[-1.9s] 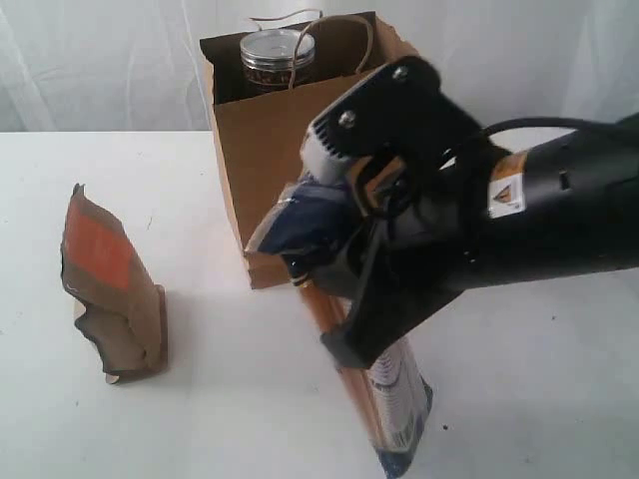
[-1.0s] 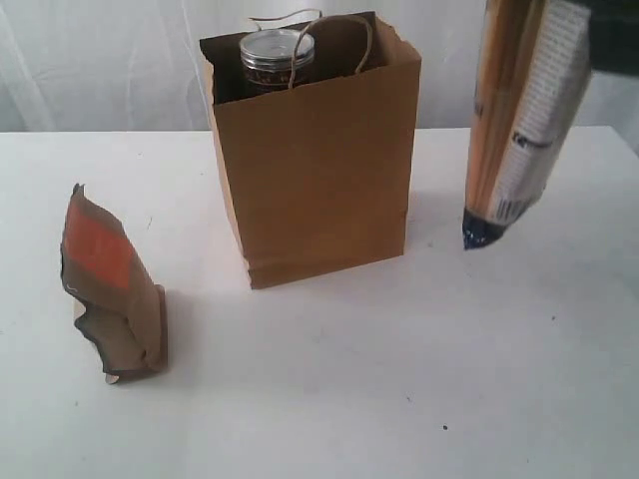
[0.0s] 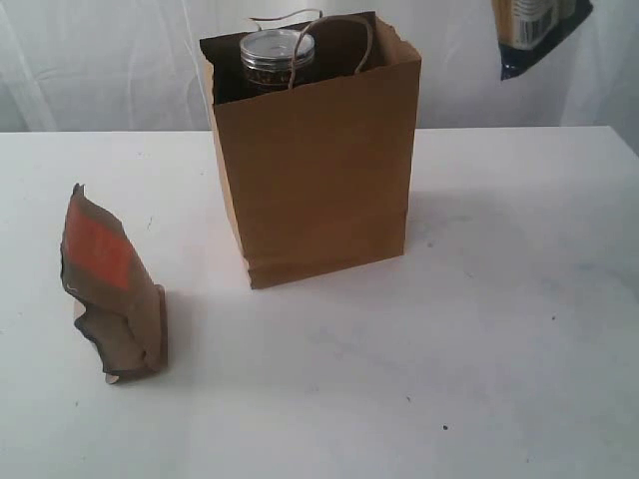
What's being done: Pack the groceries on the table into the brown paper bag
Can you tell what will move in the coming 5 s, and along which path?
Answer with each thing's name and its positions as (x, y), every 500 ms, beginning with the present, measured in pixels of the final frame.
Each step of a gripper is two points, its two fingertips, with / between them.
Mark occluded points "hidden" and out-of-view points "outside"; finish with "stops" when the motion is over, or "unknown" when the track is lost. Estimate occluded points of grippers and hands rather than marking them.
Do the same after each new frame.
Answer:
blue spaghetti packet: (539, 12) (437, 8) (381, 8) (357, 20) (338, 42) (318, 90) (318, 88) (283, 135) stops
clear jar with silver lid: (279, 88) (279, 88) (279, 88) (279, 88) (278, 88) (269, 85) (271, 86) (227, 92) stops
robot's right gripper: outside outside outside outside outside (288, 22)/outside (295, 8)/outside outside outside outside outside

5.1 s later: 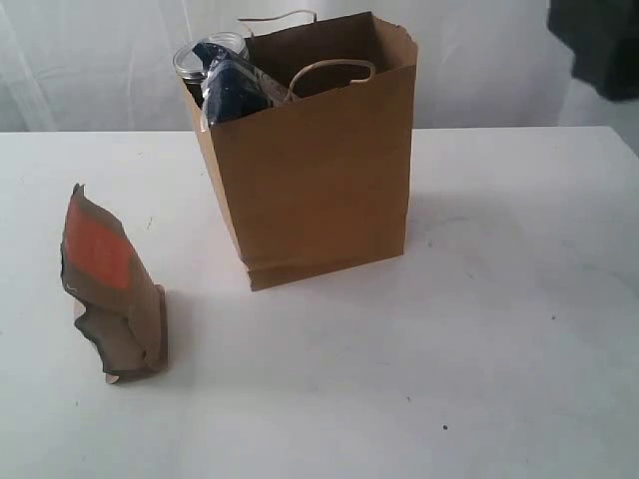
robot's right gripper: (563, 14)/outside outside outside (630, 307)/(630, 307) (623, 395)/(623, 395) stops

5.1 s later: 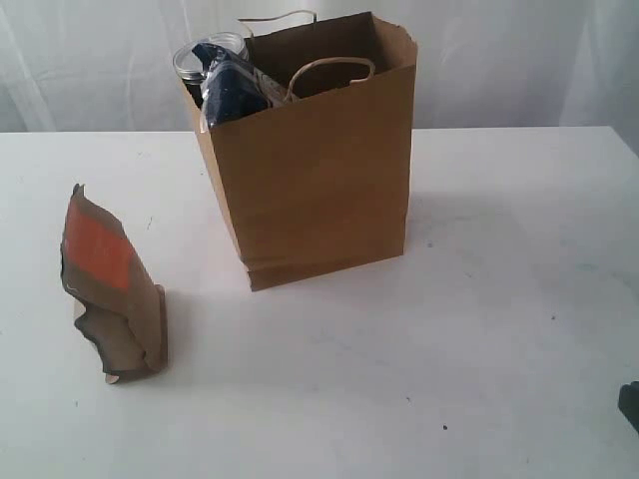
brown pouch with orange label: (113, 289) (113, 289) (113, 289) (113, 289) (113, 289) (113, 289) (109, 285) (83, 195) (80, 26) (222, 4) (288, 11)
robot's left gripper: outside outside outside outside (56, 151)/(61, 151) (45, 201)/(121, 192) (85, 253)/(126, 250) (65, 172)/(75, 173) outside outside outside

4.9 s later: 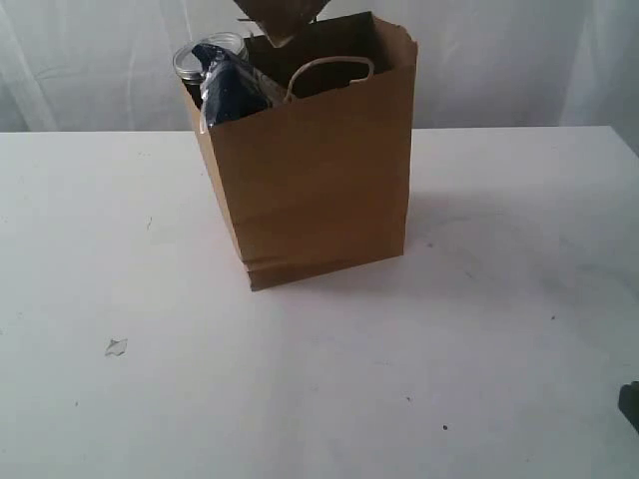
blue spaghetti packet: (281, 137) (281, 138) (277, 149) stops
brown pouch with orange label: (282, 6) (312, 31) (329, 52) (328, 61) stops
robot's left gripper: outside outside (302, 12)/(305, 14) (289, 7)/(321, 32) (289, 5)/(324, 34) (278, 9)/(312, 43) (265, 9)/(297, 47) outside/(279, 20) outside/(207, 3) outside outside

